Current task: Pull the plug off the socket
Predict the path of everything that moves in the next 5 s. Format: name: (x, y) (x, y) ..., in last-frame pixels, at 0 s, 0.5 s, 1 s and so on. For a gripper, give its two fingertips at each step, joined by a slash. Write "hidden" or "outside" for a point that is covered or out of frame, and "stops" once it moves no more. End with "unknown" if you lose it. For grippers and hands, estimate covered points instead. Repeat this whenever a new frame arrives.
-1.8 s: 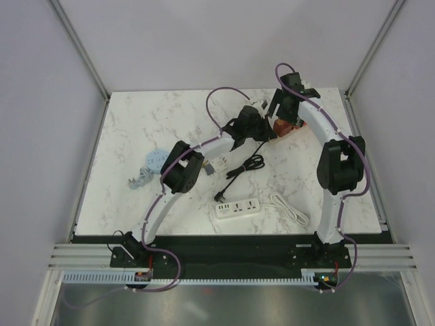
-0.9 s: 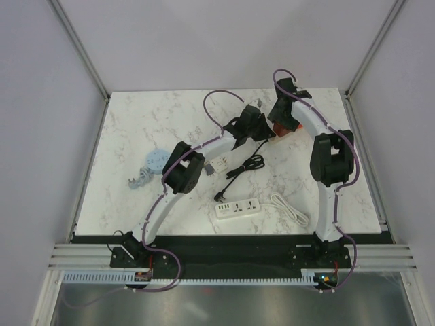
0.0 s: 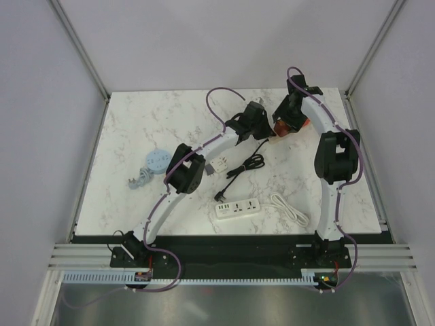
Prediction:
bright red cube plug: (300, 120) (296, 118) (292, 117) (291, 116) (293, 115) stops
robot's left gripper: (274, 135)/(274, 135) (273, 134)/(273, 134) (273, 133)/(273, 133) (274, 133)/(274, 133) (273, 132)/(273, 132) (270, 133)/(281, 132) (275, 131)/(279, 131) (270, 132)/(279, 133) (266, 129)/(274, 128) (266, 133)/(274, 132) (268, 134)/(272, 133)

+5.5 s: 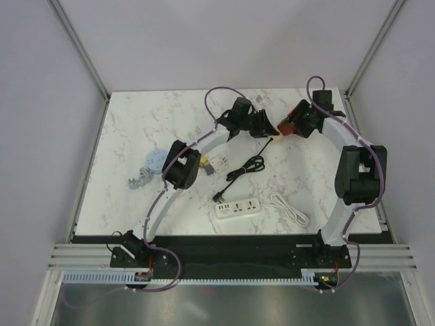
beige power strip with red sockets: (292, 124) (291, 122) (290, 119) (288, 120) (283, 119) (279, 117) (279, 117) (281, 118) (285, 121) (288, 123) (283, 121)
dark red cube plug: (287, 127) (286, 125) (286, 122) (283, 123) (280, 122) (278, 122) (277, 122) (278, 123) (282, 126) (285, 128) (282, 130)
bright red cube plug: (296, 115) (297, 113) (297, 110) (292, 110) (287, 108) (283, 106) (282, 106) (283, 106) (288, 108) (292, 111) (287, 110)
robot's right gripper: (284, 122)/(294, 131) (279, 119)/(292, 126) (284, 117)/(295, 125) (281, 119)/(293, 127) (301, 108)/(301, 108) (276, 116)/(293, 124) (269, 121)/(284, 128) (270, 122)/(281, 128) (272, 124)/(285, 129) (281, 125)/(290, 134) (284, 120)/(298, 124)

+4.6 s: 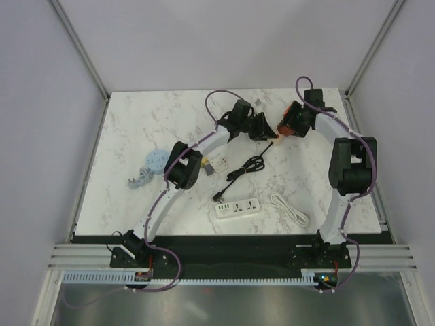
beige power strip with red sockets: (289, 124) (282, 121) (279, 119) (281, 121) (282, 122) (283, 124) (283, 126) (283, 129) (281, 135) (279, 137) (279, 138)
dark red cube plug: (286, 128) (284, 137) (290, 158) (287, 161) (283, 157) stops
bright red cube plug: (293, 112) (287, 110) (286, 109) (288, 110) (290, 112) (292, 115) (292, 119) (293, 122) (290, 128) stops
robot's right gripper: (279, 126)/(290, 133) (292, 123)/(305, 130) (282, 157)/(294, 164) (281, 165)/(293, 171) (282, 162)/(299, 171) (286, 108)/(302, 119) (288, 114)/(303, 124) (290, 114)/(300, 123) (287, 121)/(297, 131) (282, 122)/(292, 131) (284, 120)/(296, 127)

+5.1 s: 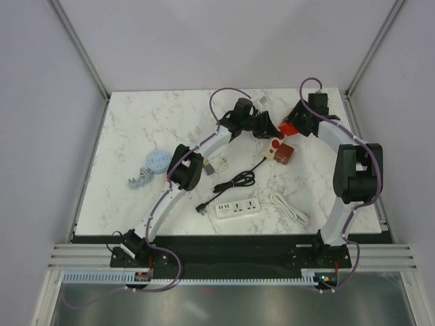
beige power strip with red sockets: (279, 138) (279, 138) (280, 138) (278, 137) (275, 135) (271, 132) stops
bright red cube plug: (289, 127) (289, 130) (290, 127) (286, 125) (297, 121) (294, 125) (293, 129) (292, 134) (301, 141) stops
robot's left gripper: (276, 137)/(279, 136) (276, 138)/(279, 137) (275, 138)/(279, 137) (274, 139)/(278, 137) (270, 137)/(274, 136) (268, 135)/(272, 133) (257, 132)/(268, 129) (254, 118)/(266, 120) (251, 126)/(263, 127) (232, 139)/(245, 141) (203, 181)/(214, 184)
robot's right gripper: (285, 120)/(296, 129) (287, 123)/(296, 132) (286, 120)/(297, 129) (283, 121)/(295, 129) (298, 112)/(308, 121) (292, 118)/(302, 127) (290, 123)/(300, 132) (288, 129)/(297, 138) (295, 132)/(311, 144) (292, 123)/(313, 131) (249, 161)/(271, 163)

